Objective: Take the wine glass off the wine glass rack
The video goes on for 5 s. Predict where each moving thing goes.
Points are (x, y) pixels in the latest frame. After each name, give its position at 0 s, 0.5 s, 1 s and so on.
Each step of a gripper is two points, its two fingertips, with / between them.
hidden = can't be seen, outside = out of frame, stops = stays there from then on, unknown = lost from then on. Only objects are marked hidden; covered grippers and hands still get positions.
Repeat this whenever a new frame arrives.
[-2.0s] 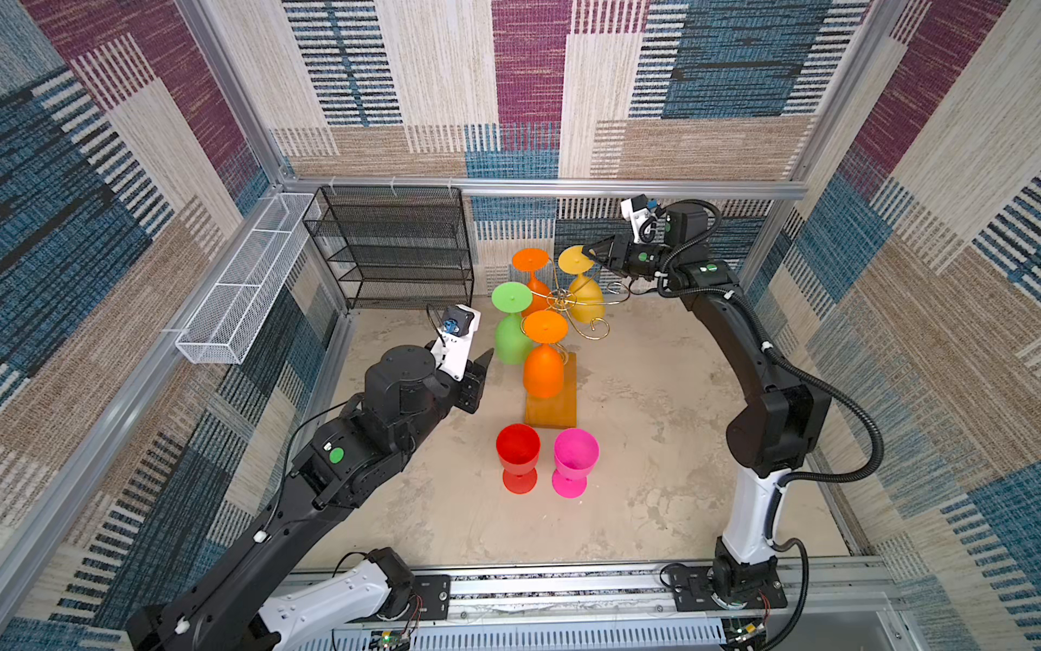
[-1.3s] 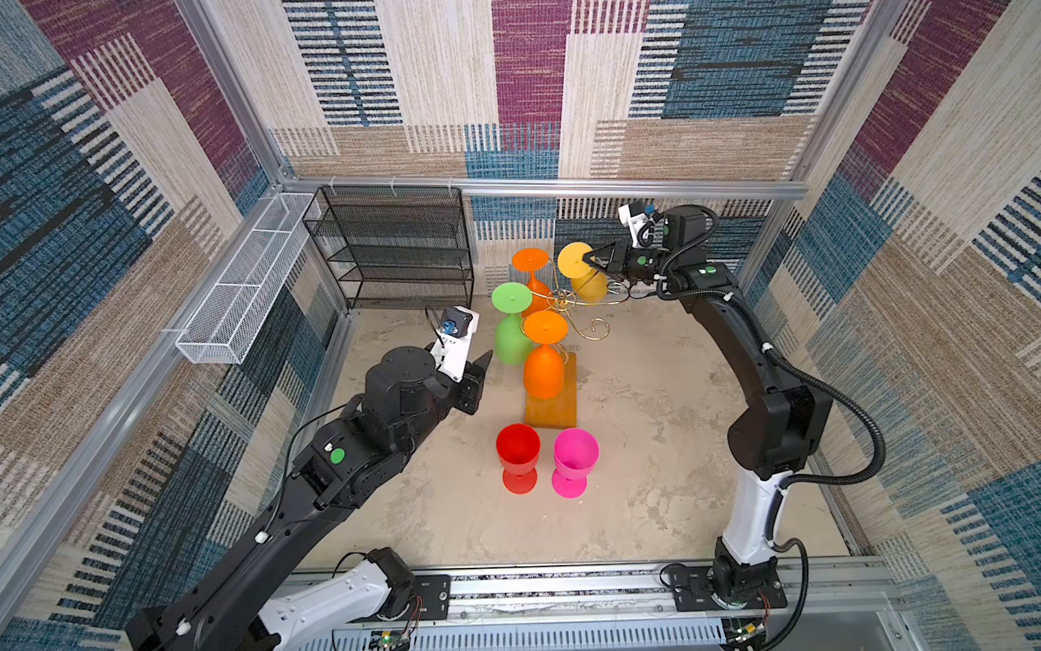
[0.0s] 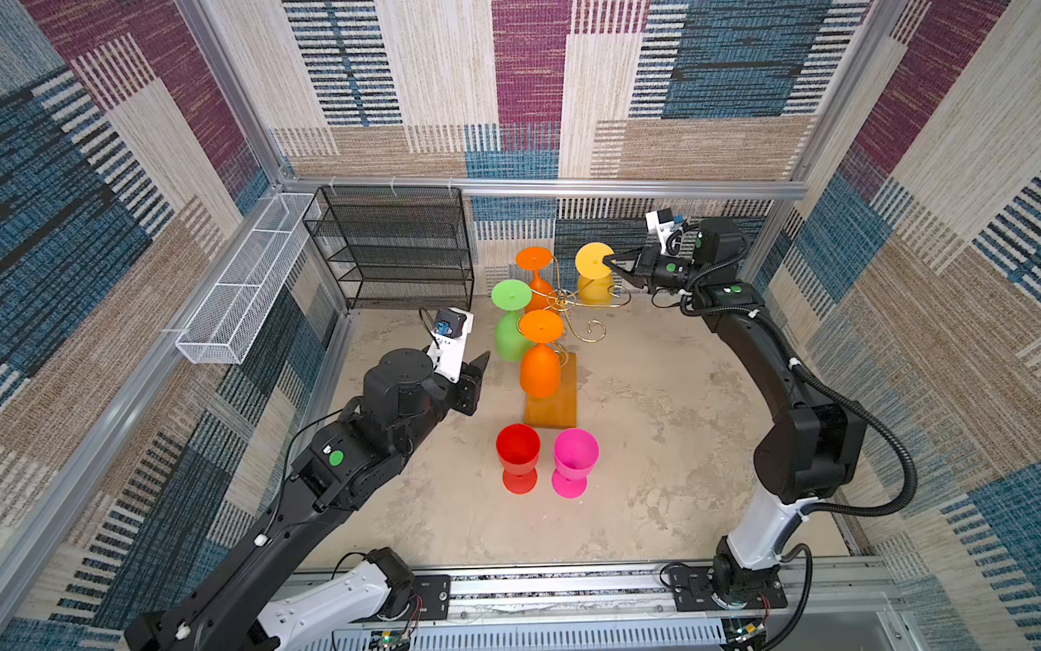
yellow wine glass: (594, 278) (579, 288) (576, 267) (586, 241) (634, 213) (641, 233) (616, 256) (594, 277) (585, 279) (576, 280) (568, 283)
robot's left gripper: (464, 345)/(488, 354) (467, 346)/(491, 355) (464, 346)/(488, 355) (459, 347)/(483, 356) (461, 316)/(489, 326) (529, 282)/(543, 293) (552, 289)/(556, 304) (549, 293)/(554, 308) (550, 289)/(555, 305) (549, 291)/(552, 301) (550, 300)/(550, 305)
robot's right gripper: (604, 259)/(605, 260) (589, 265)/(589, 265) (581, 246)/(581, 247) (598, 221)/(598, 221) (658, 198)/(658, 198) (671, 254)/(670, 253) (644, 287)/(643, 286) (647, 295)/(646, 294) (646, 304)/(645, 304) (642, 287)/(640, 288) (629, 271)/(626, 273)

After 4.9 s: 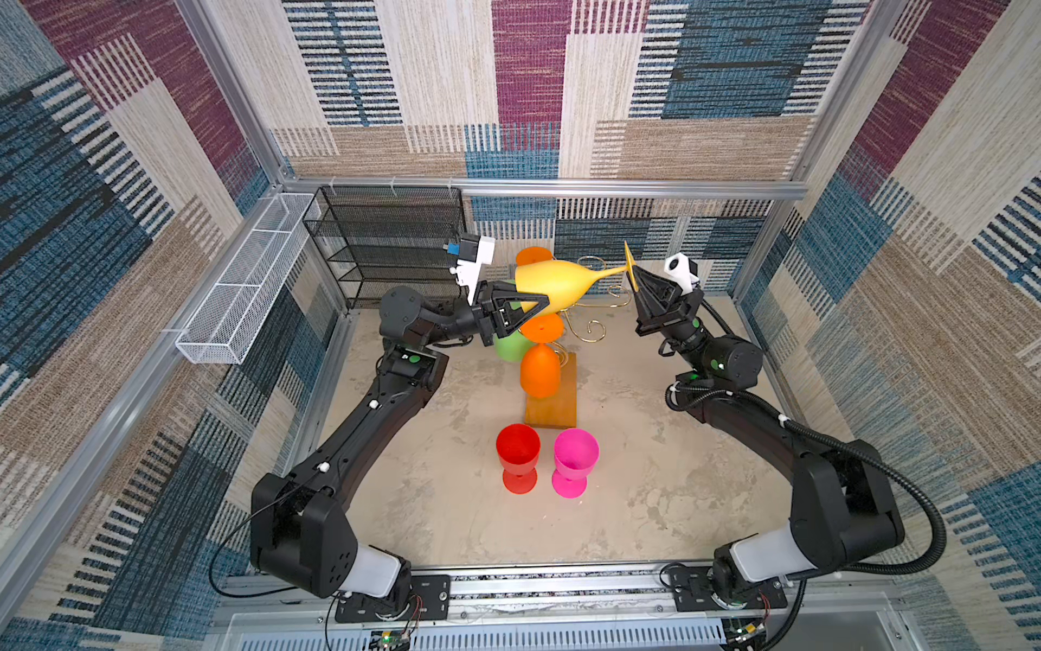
yellow wine glass: (568, 282) (557, 285) (504, 286) (457, 384) (449, 439) (459, 450) stops
robot's left gripper: (548, 296)/(549, 301) (547, 305)/(547, 307) (475, 292)/(476, 293) (430, 396)/(432, 397) (467, 452)/(469, 453) (474, 455)/(476, 456) (473, 432)/(490, 437) (457, 375)/(483, 381) (463, 363)/(488, 369) (459, 370)/(484, 375) (458, 370)/(483, 375)
robot's right gripper: (631, 271)/(628, 272) (639, 271)/(619, 282) (715, 247)/(705, 245) (694, 258)/(709, 263) (687, 259)/(703, 263) (686, 260)/(701, 264) (682, 262)/(697, 266) (585, 284)/(595, 282) (553, 306)/(566, 307) (546, 312)/(562, 315) (547, 318)/(558, 320)

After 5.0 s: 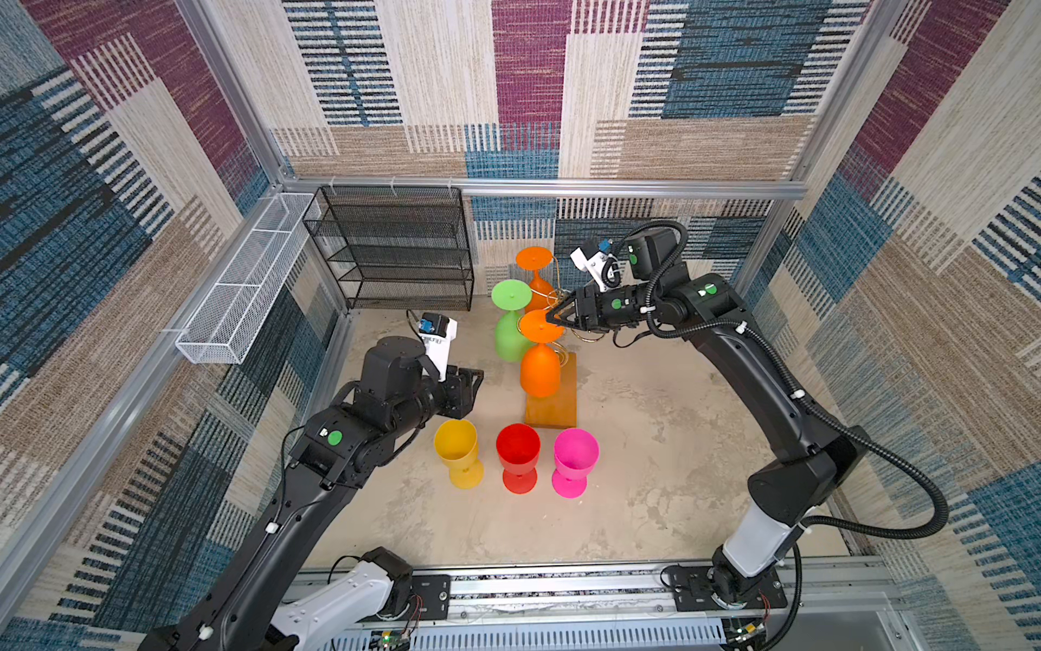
robot's left gripper: (458, 370)/(483, 375) (460, 370)/(485, 374) (462, 371)/(487, 375) (461, 363)/(485, 368) (475, 336)/(495, 337) (498, 326)/(513, 324) (506, 327)/(519, 325) (508, 328)/(521, 325) (506, 324)/(519, 322) (486, 323)/(502, 324) (483, 335)/(499, 334)

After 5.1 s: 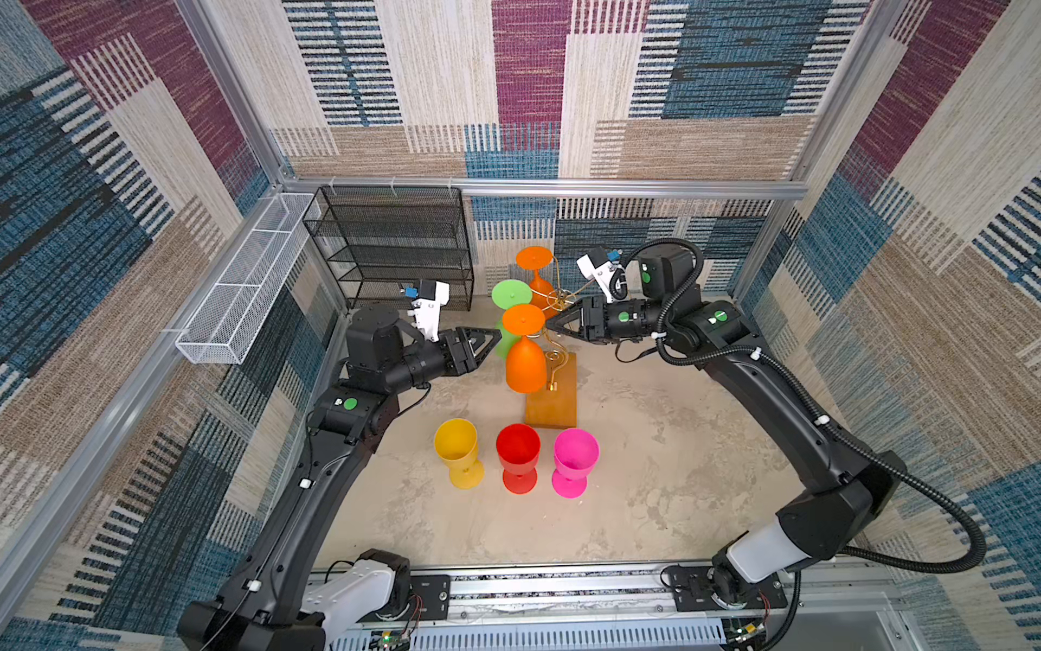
orange wine glass: (525, 355) (525, 355) (522, 354) (517, 351) (519, 337) (517, 335) (523, 331) (533, 332) (536, 336) (534, 335) (540, 342)
robot's left gripper: (485, 337)/(500, 334) (503, 327)/(512, 320) (507, 325)/(515, 318) (512, 322)/(516, 318) (511, 321)/(512, 321) (510, 321)/(511, 320) (513, 314)/(514, 313) (527, 314)/(528, 313) stops
robot's right gripper: (547, 324)/(555, 327) (556, 327)/(564, 329) (558, 328)/(567, 329) (560, 327)/(569, 329) (563, 324)/(571, 327) (570, 325)/(578, 327) (580, 326)/(587, 329) (585, 328)/(592, 330) stops

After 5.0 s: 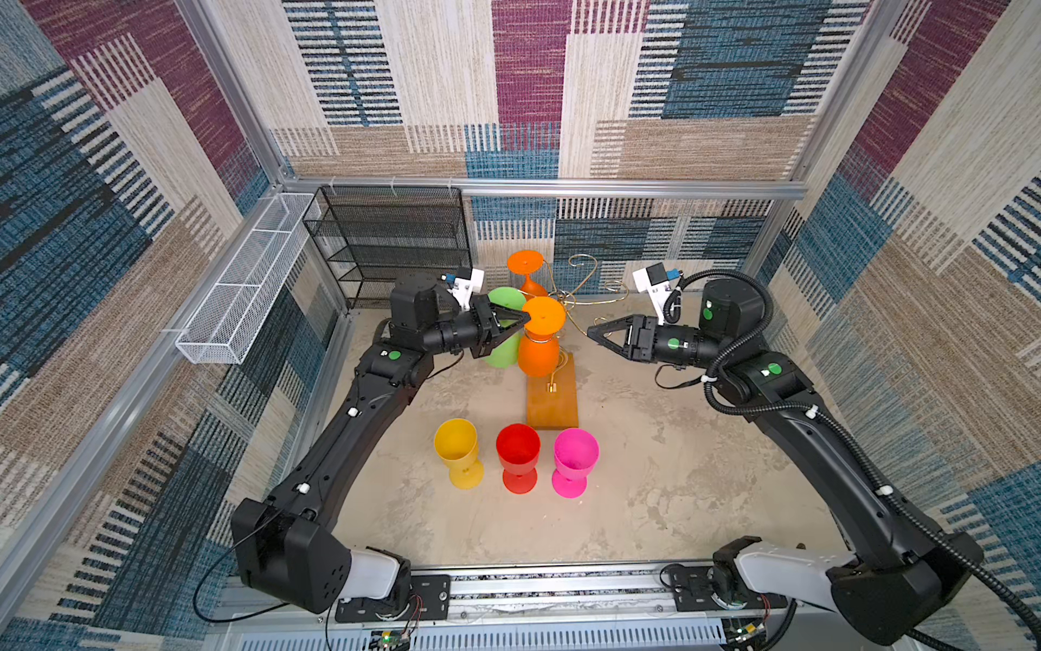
orange wine glass: (540, 342) (546, 342) (559, 346) (563, 357) (565, 342) (571, 286) (580, 274) (583, 276) (588, 275) (595, 275) (603, 279)
robot's left gripper: (528, 318)/(529, 317) (532, 314)/(533, 313) (545, 317)/(545, 316) (544, 334)/(545, 333) (530, 323)/(529, 321) (527, 270)/(526, 269) (529, 263)/(528, 262) (530, 266)/(529, 265) (532, 264)/(531, 263) (536, 262)/(534, 261) (539, 259)/(537, 257)
robot's right gripper: (589, 332)/(595, 334) (591, 334)/(597, 336) (594, 334)/(600, 336) (601, 331)/(607, 332) (607, 319)/(613, 320) (633, 323)/(636, 318) (632, 306)/(636, 300) (623, 294)/(627, 288) (622, 298)/(621, 292) (629, 303)/(626, 297) (630, 307)/(630, 306)

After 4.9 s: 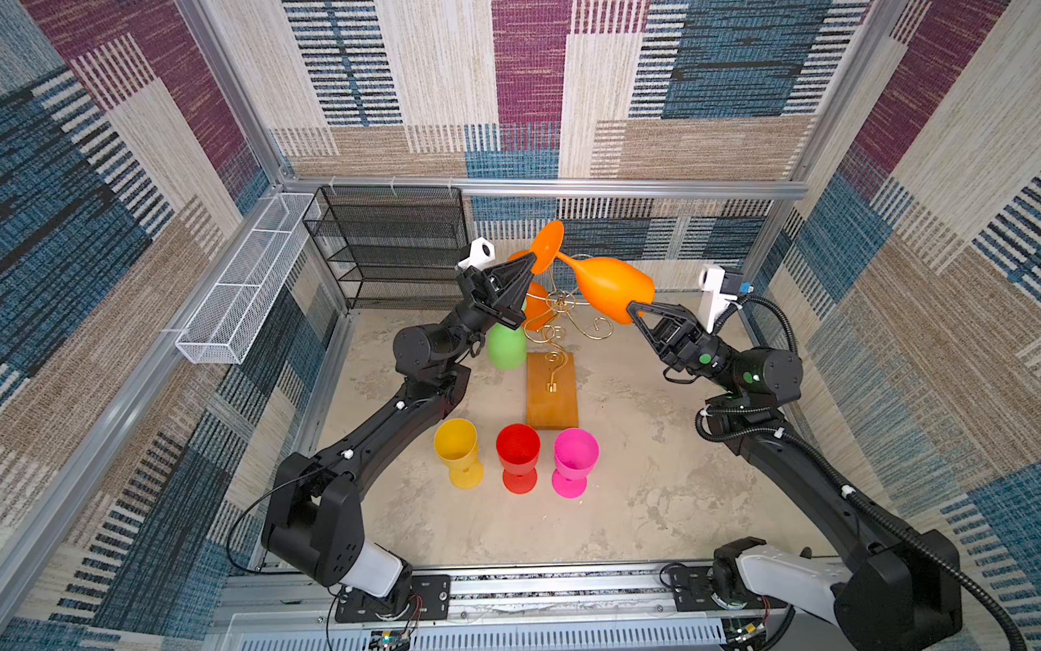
orange wine glass: (600, 278) (640, 268) (734, 241) (717, 335) (660, 393) (638, 425) (639, 428) (625, 428) stops
robot's left gripper: (539, 260)/(537, 258) (556, 272)/(542, 260) (552, 274)/(547, 265) (485, 294)/(500, 296) (446, 300)/(467, 302) (451, 298)/(473, 299) (452, 302)/(474, 303) (453, 303)/(474, 304) (455, 301)/(477, 301) (456, 290)/(474, 285) (482, 307)/(495, 297)
robot's right gripper: (629, 306)/(628, 303) (652, 298)/(652, 297) (745, 260)/(746, 260) (703, 341)/(704, 342) (646, 404)/(648, 405) (624, 421)/(626, 421) (627, 431)/(628, 431) (611, 434)/(621, 432) (599, 412)/(615, 409) (630, 401)/(649, 398) (672, 350)/(700, 351)

